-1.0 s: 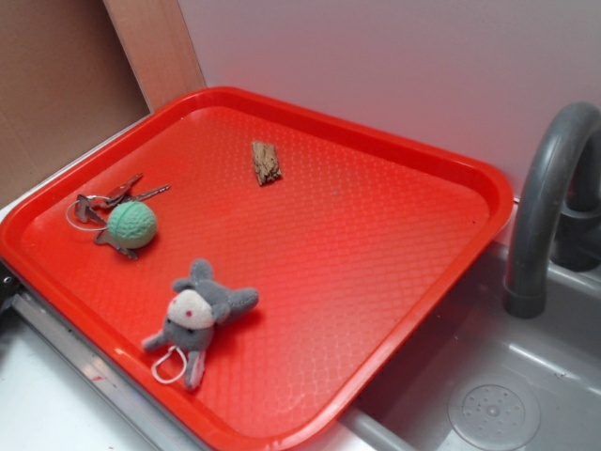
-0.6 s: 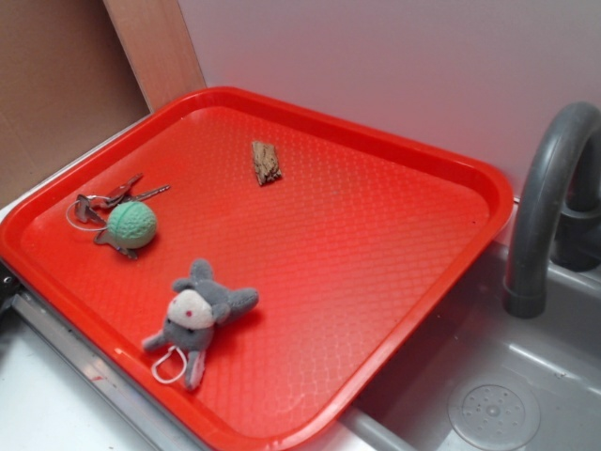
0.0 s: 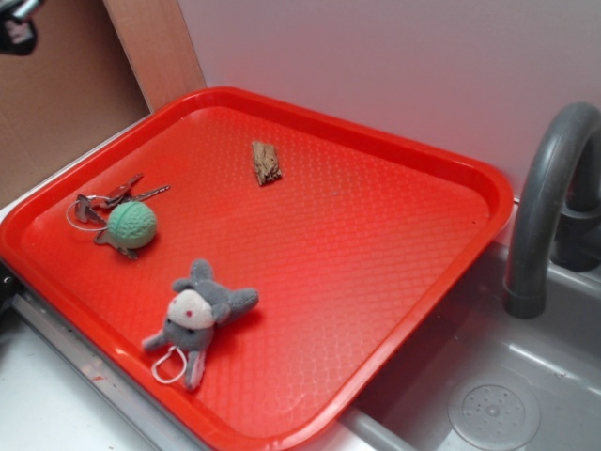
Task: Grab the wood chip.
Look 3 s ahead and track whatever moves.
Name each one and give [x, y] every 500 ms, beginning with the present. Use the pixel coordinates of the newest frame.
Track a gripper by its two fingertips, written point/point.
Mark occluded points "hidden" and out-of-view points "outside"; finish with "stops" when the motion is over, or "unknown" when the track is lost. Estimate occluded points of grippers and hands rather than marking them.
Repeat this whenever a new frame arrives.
brown wood chip: [266, 163] [266, 163] [266, 163] [267, 162] [275, 161] [250, 154] [152, 63]
robot's right gripper: outside [31, 57]/[104, 39] [155, 112]/[218, 97] [203, 138]/[263, 126] [234, 146]/[285, 135] [217, 161]/[251, 157] [126, 58]/[162, 54]

